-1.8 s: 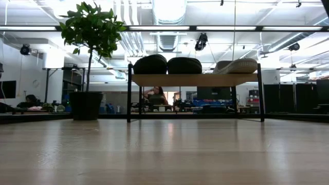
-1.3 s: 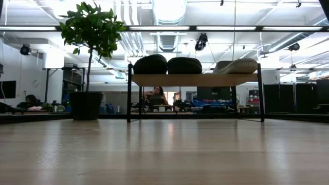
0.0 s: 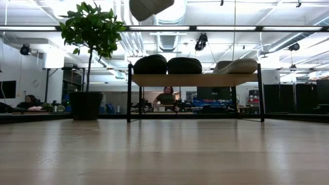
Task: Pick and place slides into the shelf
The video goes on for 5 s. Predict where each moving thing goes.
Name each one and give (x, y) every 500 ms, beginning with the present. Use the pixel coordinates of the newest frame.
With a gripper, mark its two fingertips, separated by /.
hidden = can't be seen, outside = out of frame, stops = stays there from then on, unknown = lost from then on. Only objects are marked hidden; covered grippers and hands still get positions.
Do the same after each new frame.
beige slide sandal: (150, 7) (180, 18) (196, 23) (201, 25) (198, 30) (200, 35) (203, 40) (205, 46) (208, 51) (208, 55) (209, 59)
robot's right gripper: outside outside outside outside (207, 2)/(208, 1) (205, 12)/(206, 11) (214, 25)/(214, 24) (211, 34)/(211, 33) (214, 41)/(215, 39) (212, 50)/(212, 49) (214, 57)/(214, 56)

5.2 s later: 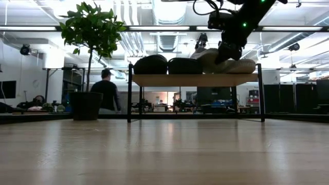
beige slide sandal: (209, 60) (207, 58) (205, 60) (206, 55) (204, 53) (203, 53) (204, 53) (204, 56) (205, 58) (205, 59) (205, 55)
robot's right gripper: (216, 64)/(217, 62) (209, 55)/(211, 53) (213, 65)/(217, 61) (208, 44)/(213, 45) (196, 28)/(201, 32) (215, 46)/(219, 47) (205, 34)/(209, 36) (195, 46)/(200, 47) (209, 57)/(209, 57) (209, 56)/(209, 55) (204, 34)/(207, 37)

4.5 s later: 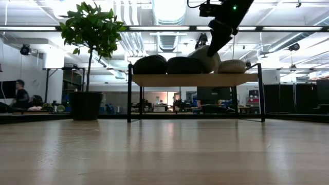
beige slide sandal: (205, 59) (205, 55) (205, 55) (205, 55) (205, 55) (212, 55) (216, 54) stops
beige slide sandal: (231, 67) (238, 66) (238, 66) (238, 66) (238, 66) (243, 66) stops
black slide sandal: (150, 65) (150, 65) (150, 65) (150, 65) (150, 65) (154, 65) (159, 64) stops
black slide sandal: (185, 65) (184, 66) (184, 66) (184, 66) (184, 66) (190, 65) (194, 65) stops
wooden shelf with black legs: (196, 85) (196, 85) (196, 85) (196, 85) (196, 85) (200, 85) (205, 85) stops
robot's right gripper: (209, 56)/(209, 55) (204, 34)/(207, 37) (205, 39)/(210, 40) (206, 53)/(211, 51) (207, 60)/(211, 58) (215, 60)/(215, 60) (219, 56)/(219, 56) (218, 60)/(218, 60) (216, 61)/(217, 61) (216, 62)/(218, 58) (204, 41)/(209, 41)

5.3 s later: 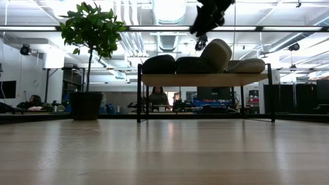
robot's right gripper: (191, 34)/(196, 36) (172, 42)/(178, 43) (159, 47)/(163, 45) (162, 56)/(165, 52) (162, 55)/(164, 53) (160, 51)/(160, 51) (158, 48)/(158, 48) (163, 52)/(163, 52) (160, 43)/(160, 43) (155, 42)/(156, 41) (161, 53)/(162, 49)

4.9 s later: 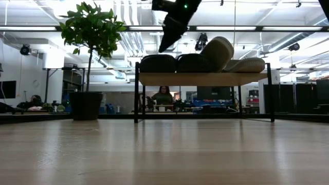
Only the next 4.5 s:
robot's right gripper: (160, 51)/(162, 48) (167, 63)/(169, 56) (165, 57)/(165, 56) (162, 54)/(162, 54) (160, 48)/(160, 48) (162, 51)/(163, 50) (165, 51)/(168, 48) (175, 40)/(179, 39) (172, 27)/(177, 29) (191, 33)/(195, 34)

